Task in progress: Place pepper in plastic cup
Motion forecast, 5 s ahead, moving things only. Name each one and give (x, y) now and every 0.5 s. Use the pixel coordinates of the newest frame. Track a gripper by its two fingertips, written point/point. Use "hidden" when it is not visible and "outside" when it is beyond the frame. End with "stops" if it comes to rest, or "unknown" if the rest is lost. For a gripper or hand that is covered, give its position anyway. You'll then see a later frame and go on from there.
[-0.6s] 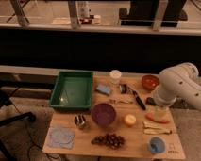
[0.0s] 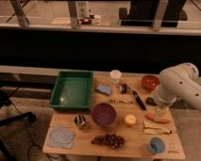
robot's right gripper: (156, 118)/(150, 96) (156, 118)/(150, 96) (156, 118)/(150, 96) (156, 118)/(150, 96) (156, 118)/(150, 96) (157, 120)/(151, 97) (158, 121)/(152, 99) (158, 122)/(151, 100) (157, 124)/(150, 102) (157, 125)/(149, 103) (156, 126)/(148, 104)

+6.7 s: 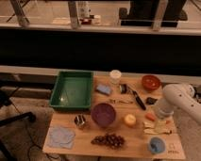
robot's right gripper: (155, 130)/(148, 109) (155, 130)/(147, 110) (155, 131)/(147, 110) (157, 128)/(150, 108) (158, 125)/(151, 105) (157, 123)/(151, 103) (155, 122)/(148, 103) (154, 122)/(147, 103) (155, 121)/(148, 103) (156, 121)/(149, 103) (157, 121)/(150, 103)

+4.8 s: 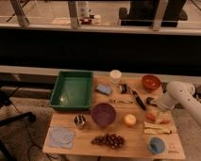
pale celery stalks: (156, 129) (156, 129) (156, 129) (157, 130) (157, 131) (158, 132) (158, 133) stops
robot's right gripper: (156, 121)/(150, 103) (157, 121)/(150, 103) (157, 122)/(151, 103) (157, 122)/(150, 104) (156, 122)/(149, 105) (157, 124)/(150, 106) (158, 126)/(150, 108) (158, 127)/(151, 110) (156, 124)/(152, 113) (155, 119)/(154, 116) (157, 120)/(157, 118)

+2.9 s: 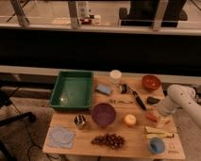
red chili pepper: (156, 119) (157, 120) (157, 120) (158, 121) (158, 122) (159, 123) (159, 124) (160, 124) (160, 125) (160, 126) (161, 127)
robot's right gripper: (158, 126)/(150, 108) (157, 126)/(151, 110) (156, 125)/(152, 112) (155, 120)/(154, 116) (157, 120)/(156, 118) (158, 123)/(158, 121) (160, 124)/(159, 122) (161, 125)/(160, 123) (162, 128)/(161, 126) (163, 132)/(159, 122) (166, 137)/(159, 115)

